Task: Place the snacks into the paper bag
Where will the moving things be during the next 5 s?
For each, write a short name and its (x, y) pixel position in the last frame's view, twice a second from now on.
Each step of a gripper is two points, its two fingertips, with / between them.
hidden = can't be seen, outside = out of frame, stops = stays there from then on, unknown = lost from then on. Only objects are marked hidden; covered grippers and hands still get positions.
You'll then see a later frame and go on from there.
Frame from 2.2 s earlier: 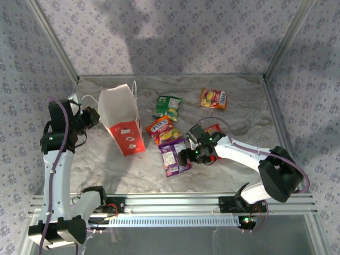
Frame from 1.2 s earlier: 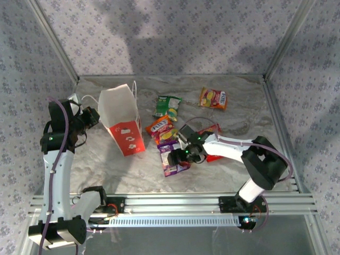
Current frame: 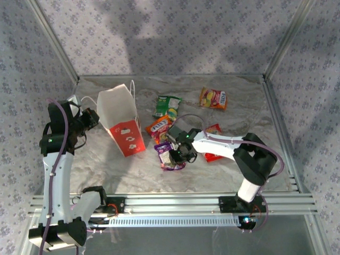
purple snack packet: (169, 156) (175, 154) (172, 140) (169, 126) (163, 108) (147, 100) (127, 94) (113, 92) hidden hidden hidden
robot's right gripper: (174, 162)/(179, 160) (179, 160)/(182, 159) (179, 150)/(182, 149) (176, 133)/(179, 132) (169, 117)/(172, 115) (154, 106)/(157, 104) (136, 100)/(139, 98) (119, 96)/(122, 94) (117, 99)/(122, 96) (136, 110)/(145, 102) (164, 126)/(177, 117)

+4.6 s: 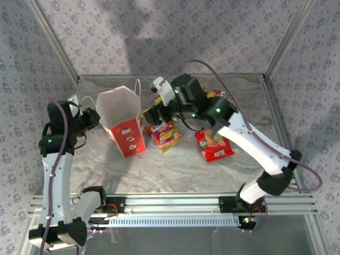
robot's right gripper: (144, 114)/(155, 104) (167, 126)/(180, 118) (172, 121)/(185, 116) (144, 97)/(156, 92) (131, 92)/(140, 88) (131, 93)/(133, 92) (127, 106)/(127, 106) (133, 110)/(133, 110) (134, 109)/(135, 109) (132, 113)/(142, 107) (159, 118)/(173, 109)

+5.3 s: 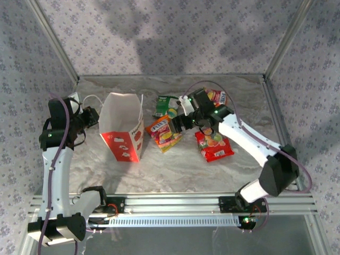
orange Fox's candy packet: (164, 133) (164, 133) (164, 133) (164, 133) (164, 133) (163, 134) (161, 134) (170, 125) (178, 117) (179, 98) (168, 79)
robot's right gripper: (171, 126)/(185, 119) (173, 131)/(187, 128) (174, 133)/(188, 132) (170, 136)/(183, 135) (166, 135)/(180, 134) (165, 136)/(175, 135) (167, 136)/(171, 136) (172, 132)/(174, 131) (181, 121)/(183, 121) (185, 103)/(187, 103) (176, 89)/(178, 88)

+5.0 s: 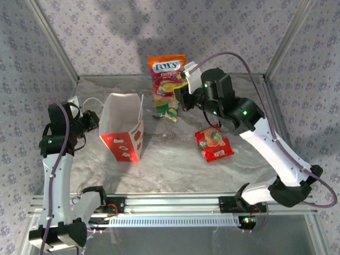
orange Fox's candy packet: (168, 79) (140, 73) (120, 74) (115, 82) (118, 88) (120, 93) (122, 97) (124, 100) (126, 104) (127, 118) (129, 131)
robot's right gripper: (176, 89)/(177, 88) (152, 81)/(154, 79) (132, 83)/(134, 81) (125, 90)/(127, 89) (128, 94)/(129, 93) (129, 101)/(130, 100) (132, 105)/(133, 103) (134, 105)/(135, 103) (136, 106)/(137, 104) (137, 107)/(139, 104) (134, 108)/(138, 103)

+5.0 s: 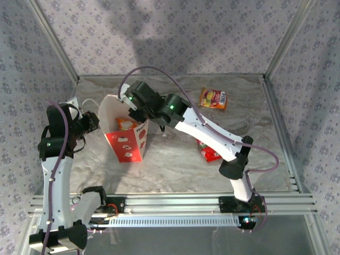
green snack packet: hidden hidden (167, 108) (167, 108) (167, 108) (167, 108) (167, 108) (167, 108) (168, 108) (169, 109) (173, 116)
robot's right gripper: (134, 108)/(138, 103) (148, 103)/(155, 94) (179, 101)/(198, 91) (180, 107)/(197, 104) (175, 109)/(191, 109) (169, 105)/(183, 105) (168, 106)/(181, 107) (171, 109)/(177, 110) (171, 113)/(177, 113) (174, 114)/(175, 114) (179, 123)/(180, 123)

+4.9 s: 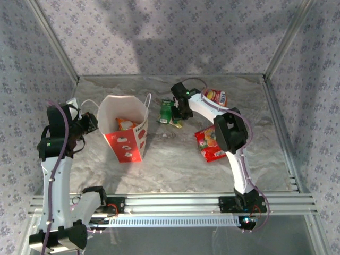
green snack packet: (172, 113) (175, 122) (175, 122) (175, 122) (175, 122) (171, 122) (171, 122) (171, 121) (173, 121) (176, 120) (177, 118)
robot's right gripper: (178, 119)/(178, 119) (177, 129)/(188, 128) (173, 131)/(188, 129) (171, 130)/(187, 130) (169, 127)/(185, 129) (166, 127)/(181, 128) (167, 128)/(178, 127) (169, 127)/(176, 127) (170, 127)/(177, 127) (175, 126)/(180, 126) (176, 121)/(181, 120)

